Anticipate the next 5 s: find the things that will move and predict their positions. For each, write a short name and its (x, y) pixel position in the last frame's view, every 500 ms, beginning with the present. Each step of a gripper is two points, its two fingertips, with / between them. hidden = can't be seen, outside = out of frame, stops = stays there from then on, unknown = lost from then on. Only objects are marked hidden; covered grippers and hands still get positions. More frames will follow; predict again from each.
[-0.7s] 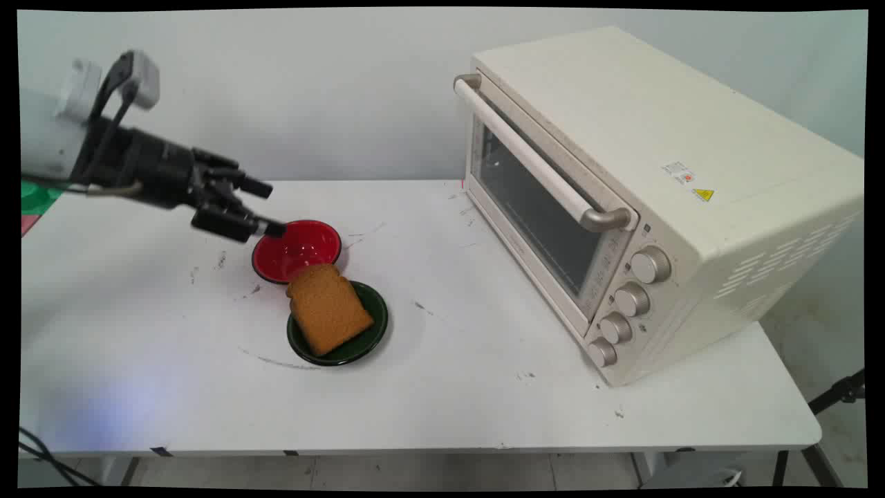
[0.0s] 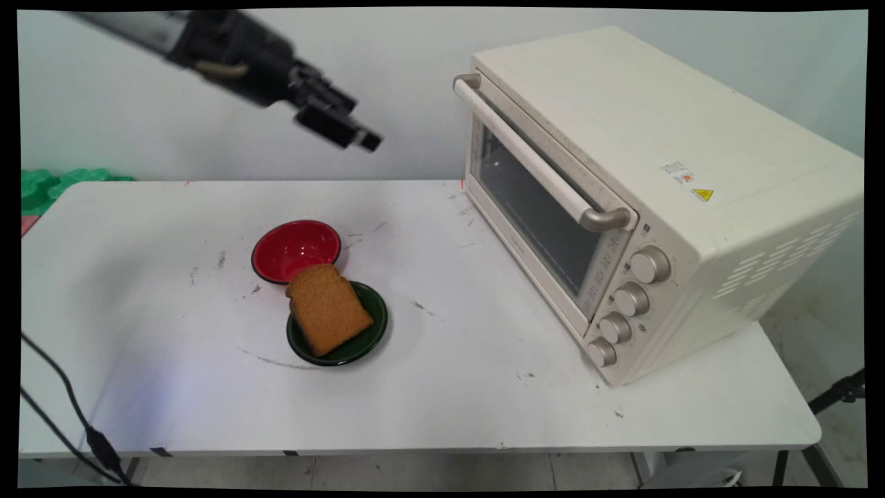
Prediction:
toaster oven door with handle: (536, 194) (536, 194) (536, 194) (536, 194) (536, 194) (534, 195) (528, 198) (516, 205) (503, 214) (491, 223) (480, 232)
black robot gripper: (378, 144)/(359, 124) (445, 122)/(432, 107) (499, 110)/(490, 98) (512, 118)/(502, 106) (514, 117)/(500, 103) (516, 129)/(503, 115) (510, 141)/(498, 127) (491, 158)/(480, 145) (468, 178)/(458, 165) (447, 194)/(438, 181) (425, 211)/(418, 199)

